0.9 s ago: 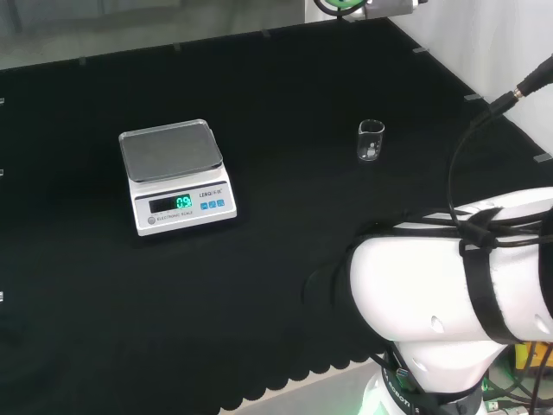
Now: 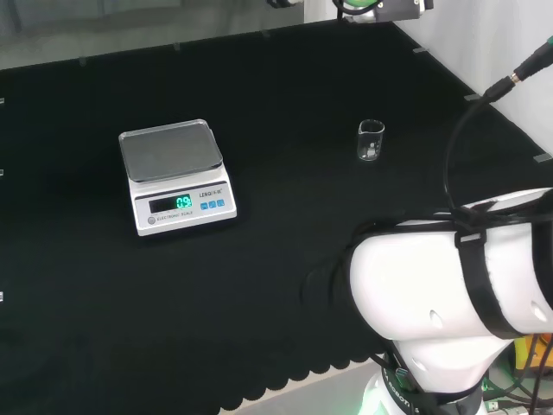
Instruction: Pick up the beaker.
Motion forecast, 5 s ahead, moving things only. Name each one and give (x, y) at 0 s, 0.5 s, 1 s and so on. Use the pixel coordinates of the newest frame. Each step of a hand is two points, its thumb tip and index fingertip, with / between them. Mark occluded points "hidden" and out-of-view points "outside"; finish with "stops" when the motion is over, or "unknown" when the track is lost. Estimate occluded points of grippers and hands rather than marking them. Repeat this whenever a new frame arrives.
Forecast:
white robot hand: (271, 3)/(347, 7) (286, 22)/(365, 31) (314, 64)/(388, 67) (340, 61)/(409, 69) (347, 88)/(411, 93) (347, 101)/(411, 106) (342, 110)/(406, 114) (338, 128)/(400, 129) (348, 141)/(391, 136) (360, 150)/(381, 139) (356, 146)/(376, 136)

